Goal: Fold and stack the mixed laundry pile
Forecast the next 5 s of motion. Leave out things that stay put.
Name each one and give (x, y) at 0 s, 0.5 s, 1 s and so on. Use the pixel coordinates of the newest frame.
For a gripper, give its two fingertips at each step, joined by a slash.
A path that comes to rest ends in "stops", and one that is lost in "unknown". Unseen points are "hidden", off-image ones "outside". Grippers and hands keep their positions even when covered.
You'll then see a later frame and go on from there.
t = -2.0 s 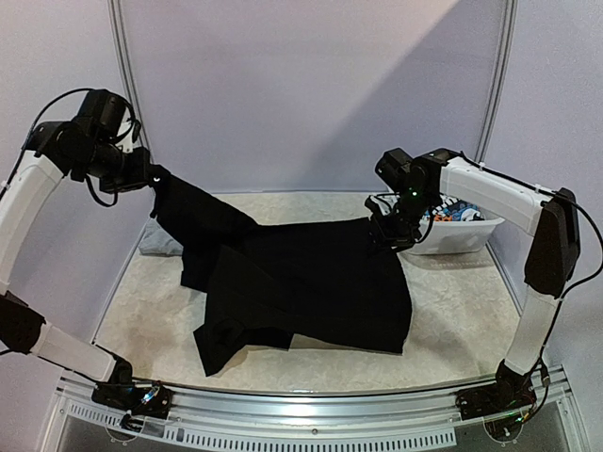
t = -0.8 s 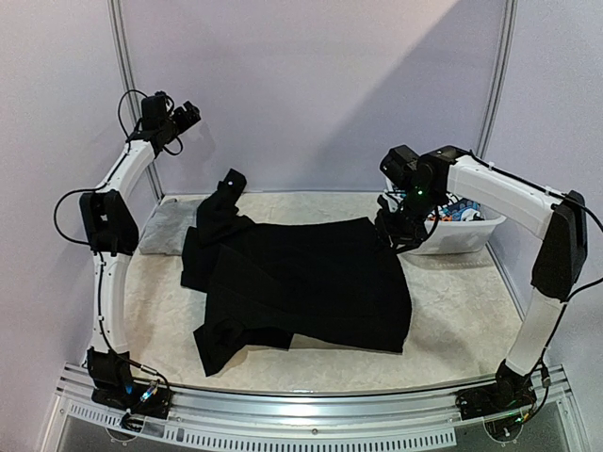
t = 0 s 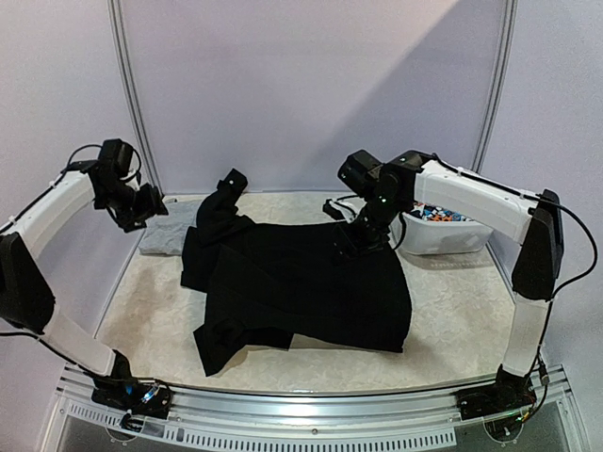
black long-sleeved shirt: (292, 280) (292, 280) (292, 280) (288, 279) (275, 279) stops
robot's left gripper: (147, 224)/(168, 211) (162, 291)/(176, 281) (182, 282)/(191, 276) (187, 268)/(187, 268) (147, 223)/(148, 223) (126, 234)/(160, 230) (143, 298)/(168, 293) (173, 363)/(189, 359) (184, 357)/(198, 353) (198, 348)/(199, 348) (170, 324)/(170, 324)
robot's right gripper: (332, 266)/(349, 260) (332, 313)/(348, 299) (347, 316)/(365, 301) (344, 316)/(363, 301) (356, 324)/(376, 313) (351, 317)/(370, 307) (346, 297)/(366, 287) (352, 308)/(372, 298) (360, 308)/(380, 298) stops

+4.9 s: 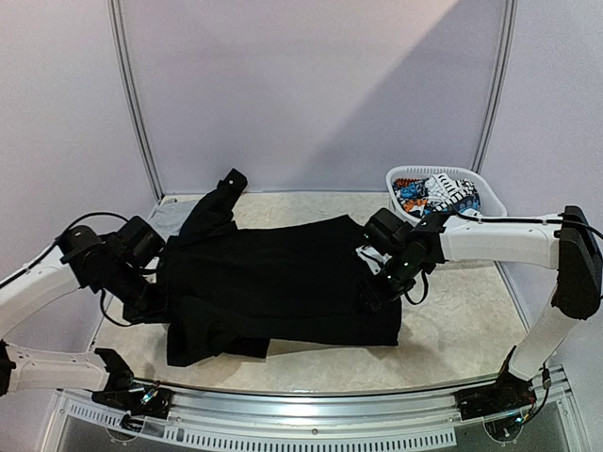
robot's left gripper: (175, 320)/(175, 320) (169, 331)/(169, 331) (178, 333)/(180, 331) (159, 357)/(179, 347) (170, 377)/(184, 369) (165, 322)/(189, 312) (164, 364)/(183, 359) (177, 373)/(195, 366) (183, 370)/(185, 368) (177, 361)/(184, 358) (171, 359)/(188, 351)
robot's right gripper: (362, 305)/(382, 294) (358, 305)/(378, 294) (363, 312)/(383, 301) (380, 320)/(402, 311) (386, 324)/(409, 317) (387, 326)/(410, 321) (388, 328)/(411, 322) (390, 331)/(414, 325) (392, 327)/(416, 323) (398, 329)/(419, 331) (393, 337)/(409, 338)

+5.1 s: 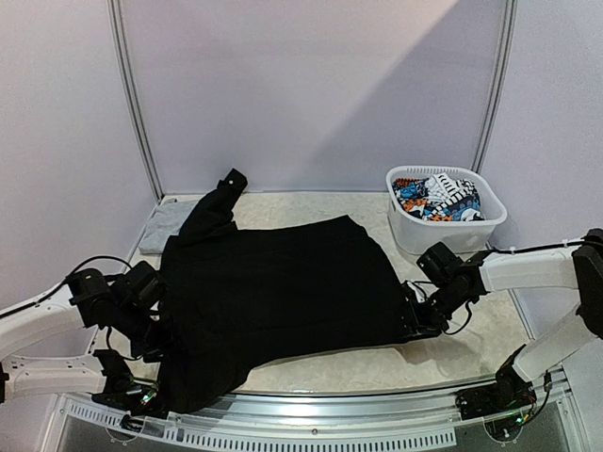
black long-sleeved shirt: (268, 291) (269, 291) (270, 290) (267, 286) (264, 281) stops
robot's left gripper: (173, 359)/(187, 353) (179, 355)/(179, 355) (171, 344)/(171, 344) (169, 318)/(169, 318) (172, 299)/(172, 299) (175, 305)/(175, 305) (180, 307)/(180, 307) (178, 316)/(178, 316) (161, 291)/(183, 283) (174, 303)/(199, 305) (184, 345)/(207, 361)
robot's right gripper: (393, 337)/(406, 338) (402, 336)/(402, 336) (409, 319)/(409, 319) (406, 287)/(406, 287) (393, 259)/(393, 259) (398, 268)/(398, 268) (390, 262)/(399, 263) (380, 249)/(393, 251) (348, 250)/(358, 250) (342, 280)/(350, 279) (352, 290)/(363, 287)

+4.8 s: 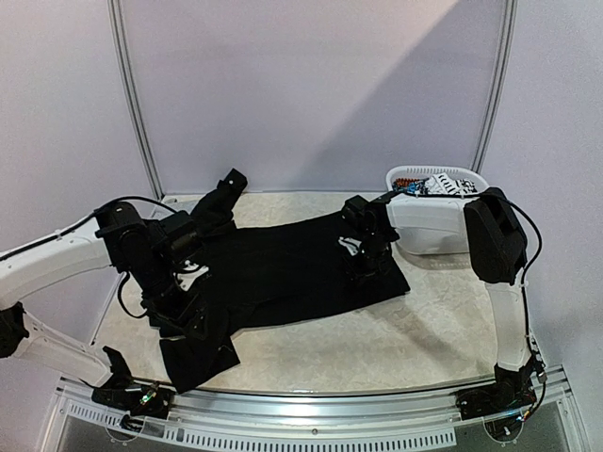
black long-sleeved shirt: (265, 279) (265, 279) (265, 279) (267, 277) (267, 274) (268, 273) (268, 273) (268, 273) (269, 272) (271, 268) (271, 266)
robot's left gripper: (182, 329)/(206, 338) (191, 355)/(211, 376) (204, 355)/(204, 355) (209, 311)/(209, 311) (206, 289)/(206, 289) (188, 275)/(212, 270) (192, 284)/(224, 295) (195, 335)/(222, 357) (217, 352)/(217, 353) (239, 306)/(239, 306) (256, 260)/(256, 260)
robot's right gripper: (350, 290)/(358, 288) (357, 284)/(368, 280) (358, 272)/(369, 268) (364, 276)/(376, 272) (362, 273)/(374, 270) (360, 272)/(373, 269) (361, 282)/(374, 279) (366, 289)/(379, 286) (369, 293)/(382, 290) (367, 287)/(381, 283) (333, 255)/(354, 255)

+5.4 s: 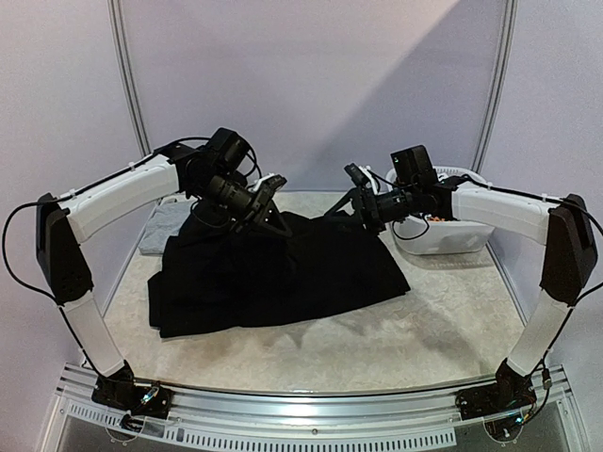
robot's left gripper: (290, 235)/(290, 235) (290, 217)/(290, 217) (287, 217)/(287, 217) (249, 241)/(263, 230) (205, 288)/(215, 286) (200, 296)/(200, 296) (183, 306)/(183, 306) (183, 308)/(183, 308) (178, 299)/(178, 299) (163, 301)/(166, 300) (144, 318)/(163, 305)
robot's right gripper: (326, 219)/(338, 229) (317, 215)/(321, 228) (311, 218)/(311, 222) (319, 220)/(319, 220) (346, 224)/(346, 224) (325, 197)/(325, 197) (322, 196)/(322, 196) (370, 212)/(370, 212) (366, 225)/(366, 225) (381, 254)/(382, 254) (385, 257)/(398, 258)

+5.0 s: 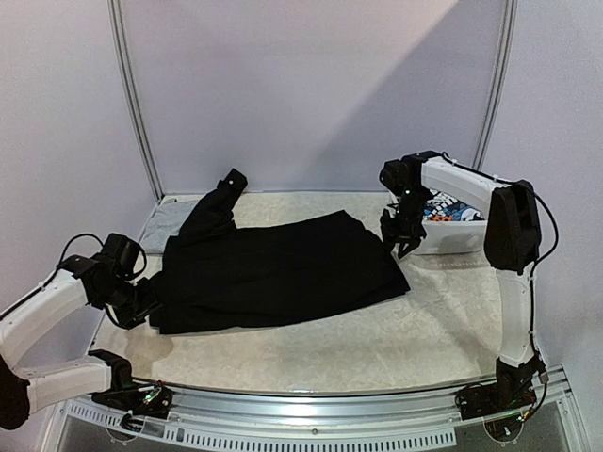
black long-sleeved shirt: (273, 266) (273, 266) (273, 267) (275, 269) (276, 270) (276, 276) (273, 291) (271, 298) stops
robot's left gripper: (145, 319)/(164, 305) (167, 321)/(180, 310) (166, 331)/(181, 320) (167, 338)/(180, 327) (175, 329)/(175, 328) (164, 324)/(164, 324) (149, 339)/(149, 339) (117, 301)/(143, 273) (169, 233)/(188, 220) (184, 231)/(196, 222) (187, 240)/(196, 234)
robot's right gripper: (385, 256)/(398, 257) (374, 280)/(393, 282) (391, 277)/(413, 284) (392, 286)/(411, 291) (400, 291)/(400, 291) (418, 318)/(418, 318) (427, 340)/(429, 340) (423, 302)/(439, 306) (392, 212)/(414, 220) (382, 209)/(404, 216) (378, 206)/(399, 214)

